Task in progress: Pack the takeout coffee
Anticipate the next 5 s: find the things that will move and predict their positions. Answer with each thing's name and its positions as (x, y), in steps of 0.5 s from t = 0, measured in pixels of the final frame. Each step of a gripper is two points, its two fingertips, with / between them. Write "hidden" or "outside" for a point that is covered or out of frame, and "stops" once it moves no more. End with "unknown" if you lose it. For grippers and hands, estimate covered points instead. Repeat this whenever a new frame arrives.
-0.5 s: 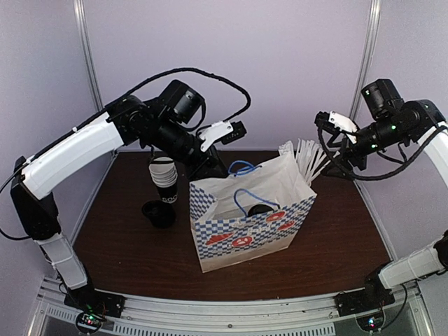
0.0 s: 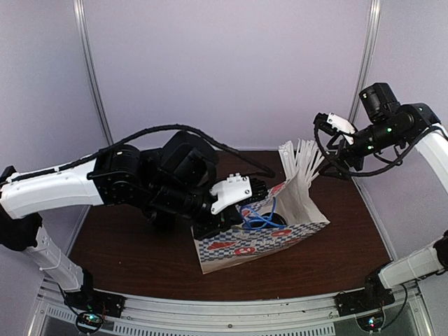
blue checkered paper bag: (255, 225) (265, 238) (274, 250) (262, 232) (246, 212) stops
white wrapped straw: (303, 171) (303, 171) (303, 171) (303, 171) (303, 171) (303, 171) (303, 171) (302, 173) (309, 149) (323, 125) (315, 221)
coffee cup with black lid: (267, 226) (271, 237) (275, 247) hidden hidden hidden hidden hidden hidden hidden hidden
robot's left gripper: (240, 220)/(240, 220) (248, 227)/(248, 228) (255, 250)/(255, 250) (244, 218)/(244, 218) (224, 184)/(224, 185) (200, 153)/(213, 170) (191, 147)/(205, 163) (190, 148)/(204, 165) (187, 147)/(201, 164) (179, 144)/(195, 161) (160, 141)/(178, 157)
robot's right gripper: (321, 172)/(329, 147) (319, 175)/(327, 151) (319, 179)/(327, 155) (319, 179)/(327, 156) (328, 161)/(342, 148) (318, 164)/(328, 158) (306, 164)/(313, 159) (305, 160)/(306, 160) (319, 132)/(320, 131) (336, 93)/(336, 92) (296, 117)/(296, 116)

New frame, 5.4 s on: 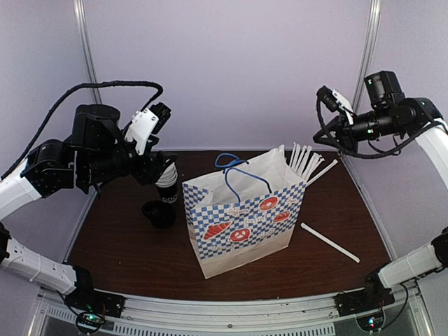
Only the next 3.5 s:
white wrapped straw: (330, 242) (330, 242) (330, 242) (318, 207) (302, 162) (286, 117) hidden hidden
robot's left gripper: (157, 141)/(175, 156) (150, 144)/(168, 159) (143, 151)/(161, 167) (141, 151)/(159, 168) (142, 150)/(161, 166) (143, 146)/(162, 161) (140, 144)/(159, 158) (134, 145)/(158, 163)
robot's right gripper: (314, 139)/(314, 139) (338, 234)/(340, 227) (332, 251)/(334, 245) (332, 245)/(332, 244) (342, 210)/(342, 210) (300, 126)/(300, 126) (239, 160)/(238, 151) (320, 128)/(326, 117)

